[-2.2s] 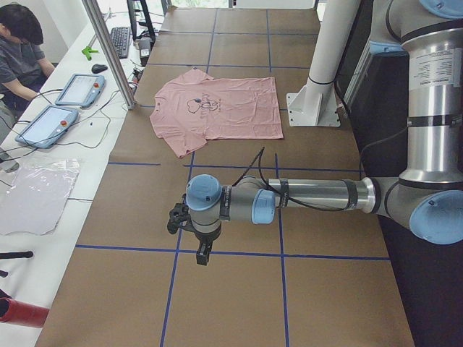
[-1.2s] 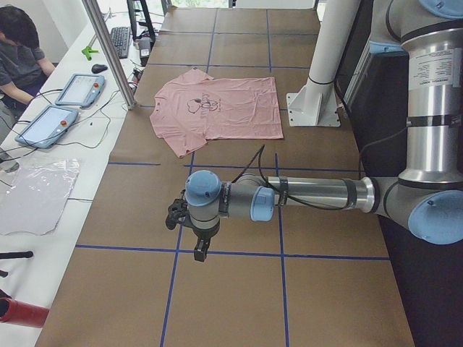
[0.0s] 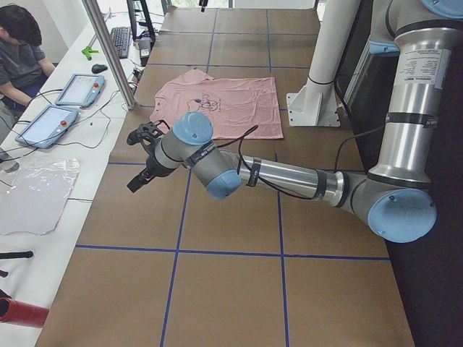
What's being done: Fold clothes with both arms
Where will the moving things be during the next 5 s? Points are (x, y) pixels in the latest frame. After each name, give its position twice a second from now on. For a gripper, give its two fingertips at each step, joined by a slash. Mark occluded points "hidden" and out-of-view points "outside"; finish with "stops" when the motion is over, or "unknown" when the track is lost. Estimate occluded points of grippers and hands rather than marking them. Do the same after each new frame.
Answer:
robot's left gripper: (133, 189)/(154, 174) (134, 184)/(155, 168) (137, 185)/(158, 169) (139, 185)/(160, 169) (139, 185)/(160, 169) (139, 185)/(160, 169) (139, 185)/(160, 169) (139, 185)/(160, 169) (139, 186)/(160, 170) (143, 185)/(164, 169) (146, 186)/(167, 169)
robot's right gripper: (203, 14)/(200, 8) (195, 36)/(195, 31) (192, 63)/(193, 59) (191, 70)/(192, 67) (192, 71)/(193, 68) (193, 72)/(194, 68) (194, 73)/(195, 69) (194, 72)/(194, 71) (192, 71)/(192, 71) (189, 79)/(189, 79) (190, 86)/(190, 86)

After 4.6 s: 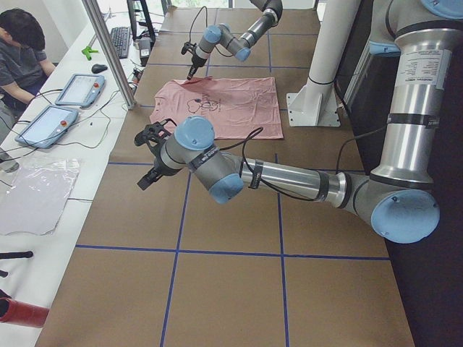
robot's left gripper: (144, 185)/(165, 168) (146, 186)/(167, 170) (147, 185)/(167, 169) (157, 168)/(173, 152) (167, 153)/(174, 139) (172, 154)/(175, 144) (175, 156)/(177, 148) (177, 158)/(179, 150) (179, 158)/(180, 152) (180, 155)/(181, 154) (181, 142)/(181, 142)
robot's right gripper: (189, 81)/(189, 81) (189, 87)/(190, 85) (180, 80)/(184, 73) (174, 51)/(176, 44) (184, 26)/(182, 20) (187, 22)/(185, 16) stops

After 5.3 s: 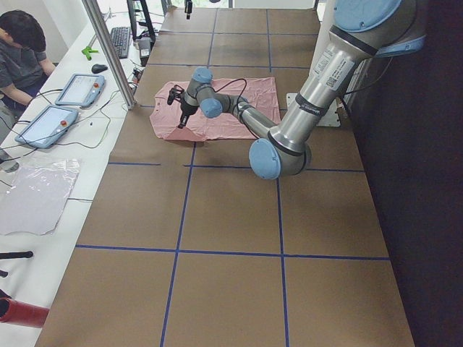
robot's left gripper: (180, 129)/(181, 129) (179, 121)/(179, 120) (183, 117)/(184, 109) (199, 109)/(203, 97) (232, 110)/(235, 96) (263, 125)/(262, 112) (281, 137)/(279, 128) (282, 139)/(280, 132) (282, 139)/(281, 134) (282, 138)/(281, 135) (282, 136)/(282, 135)
robot's right gripper: (188, 22)/(186, 16) (188, 22)/(186, 16) (188, 22)/(187, 16) (206, 34)/(205, 29) (239, 48)/(239, 43) (259, 63)/(259, 57) (264, 66)/(263, 60) stops

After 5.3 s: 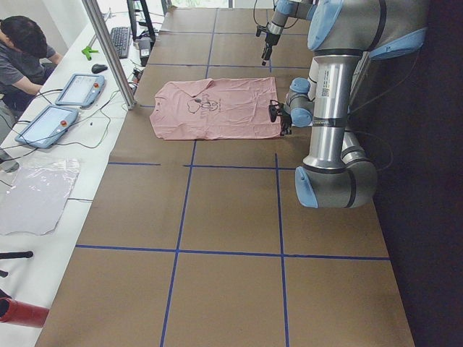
pink printed T-shirt: (216, 109) (216, 109) (216, 109) (216, 109) (216, 109) (216, 109) (223, 106) (225, 106) (220, 108) (215, 111) (211, 112)
robot's left gripper: (281, 135)/(281, 135) (280, 135)/(280, 134) (278, 134)/(278, 134) (278, 134)/(278, 133) (278, 134)/(278, 133) (278, 131)/(278, 131) (287, 108)/(287, 108) (280, 90)/(280, 89) (239, 97)/(239, 97) (208, 109)/(208, 109) (189, 120)/(189, 119)
robot's right gripper: (263, 68)/(263, 61) (265, 75)/(265, 69) (269, 80)/(270, 76) (272, 81)/(272, 77) (273, 80)/(273, 79) (272, 78)/(272, 78) (278, 58)/(278, 58) (276, 43)/(276, 43) (250, 48)/(250, 48) (218, 60)/(219, 60) (203, 65)/(203, 65)

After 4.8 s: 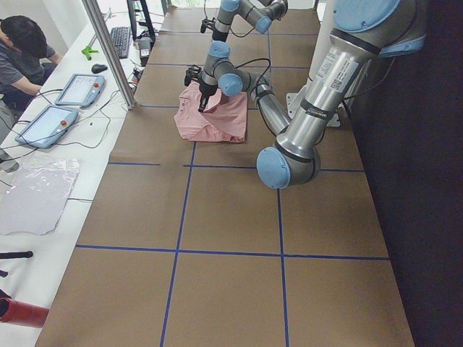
pink printed T-shirt: (212, 112) (210, 111) (208, 111) (208, 111) (208, 111) (208, 111) (208, 111) (208, 111) (199, 117) (190, 125) (180, 132)
robot's left gripper: (198, 114)/(198, 113) (184, 126)/(184, 126) (180, 137)/(182, 133) (184, 138)/(191, 125) (212, 143)/(217, 130) (232, 142)/(233, 134) (234, 142)/(235, 136) (235, 139)/(235, 138) (218, 146)/(218, 146) (167, 155)/(167, 155) (138, 156)/(138, 156)
robot's right gripper: (211, 62)/(211, 62) (196, 70)/(196, 70) (193, 74)/(193, 72) (193, 72)/(194, 64) (195, 66)/(196, 58) stops

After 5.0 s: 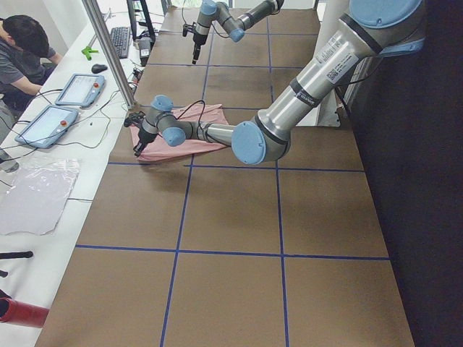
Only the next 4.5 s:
pink printed T-shirt: (179, 132) (179, 133) (179, 134) (179, 134) (179, 134) (179, 134) (180, 134) (181, 133) (192, 126) (208, 116)
robot's left gripper: (137, 156)/(138, 156) (136, 157)/(145, 149) (136, 156)/(148, 145) (136, 155)/(148, 144) (136, 155)/(148, 144) (137, 155)/(149, 144) (137, 156)/(149, 145) (137, 156)/(149, 145) (137, 154)/(149, 143) (137, 152)/(150, 141)
robot's right gripper: (194, 66)/(195, 58) (192, 75)/(195, 68) (190, 96)/(194, 90) (197, 104)/(199, 98) (200, 107)/(203, 101) (203, 109)/(205, 104) (204, 110)/(206, 105) (205, 108)/(205, 107) (207, 104)/(207, 104) (231, 92)/(231, 92)

